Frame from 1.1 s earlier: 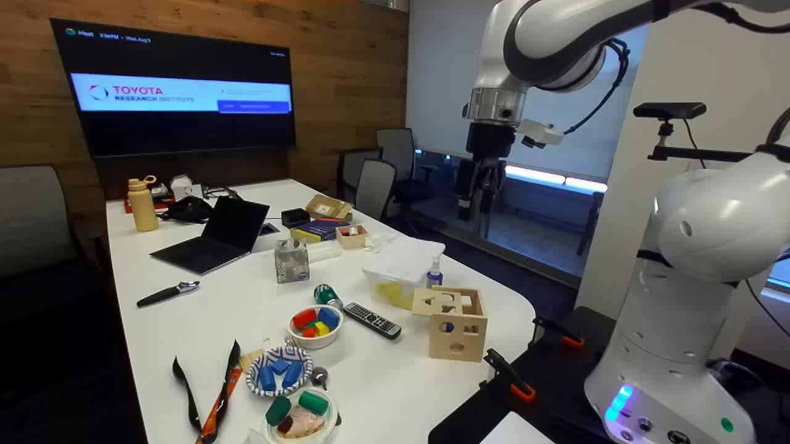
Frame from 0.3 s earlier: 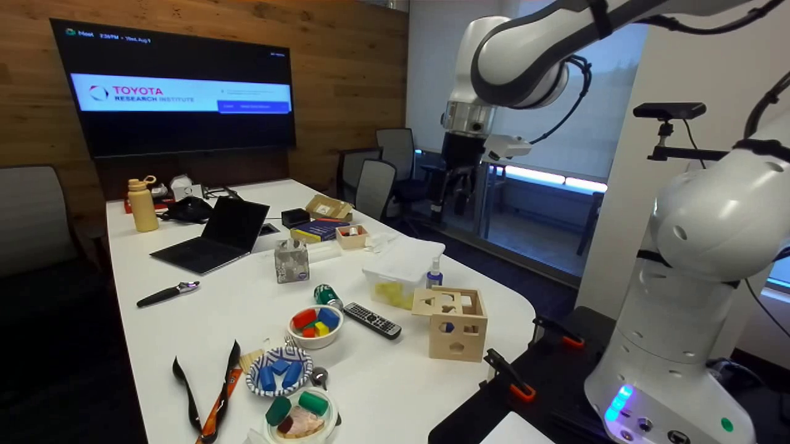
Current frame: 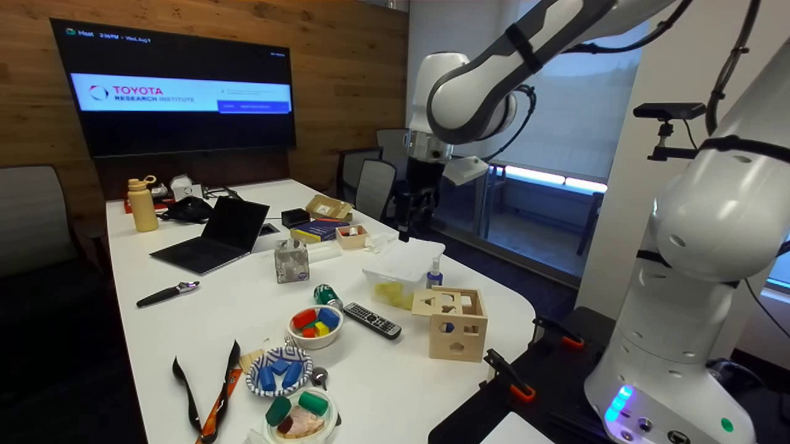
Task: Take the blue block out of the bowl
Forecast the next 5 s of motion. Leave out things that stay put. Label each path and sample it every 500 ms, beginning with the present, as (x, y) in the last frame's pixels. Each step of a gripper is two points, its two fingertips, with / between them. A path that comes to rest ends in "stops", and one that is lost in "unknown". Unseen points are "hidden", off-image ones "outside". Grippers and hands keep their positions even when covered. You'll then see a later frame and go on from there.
blue block: (328, 319) (328, 319) (328, 319) (328, 319) (328, 319) (328, 319) (328, 319) (329, 319) (331, 319) (333, 316) (335, 304)
gripper: (424, 227)/(405, 239) (382, 248)/(366, 268) (350, 284)/(331, 305) (323, 306)/(304, 331) (320, 292)/(302, 317) (335, 297)/(317, 322) (341, 304)/(322, 330) (343, 304)/(325, 329) (339, 315)/(330, 327) (339, 316)/(331, 326) (336, 301)/(328, 311)

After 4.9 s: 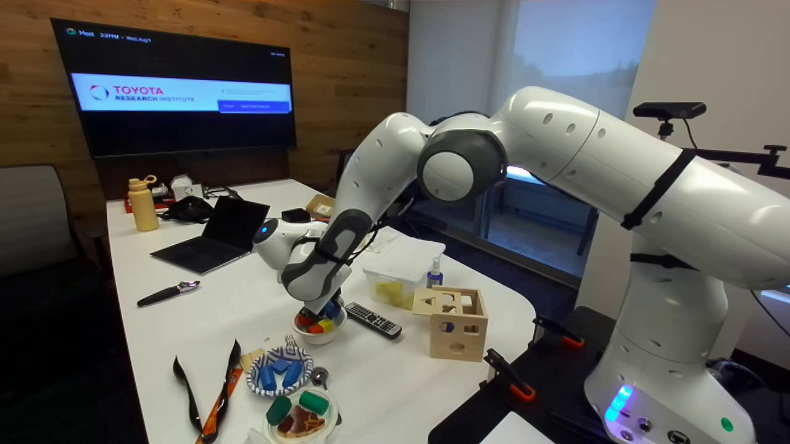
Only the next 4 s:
blue block: (332, 310) (342, 291) (362, 287) (379, 318) (395, 348) (393, 361) (392, 369) stops
gripper: (337, 308)/(330, 318) (347, 290)/(340, 300) (368, 283)/(362, 293) (388, 319)/(383, 327) (405, 341)/(399, 347) (396, 350)/(390, 356) (397, 359)/(390, 365) (397, 354)/(384, 365) (388, 342)/(371, 357)

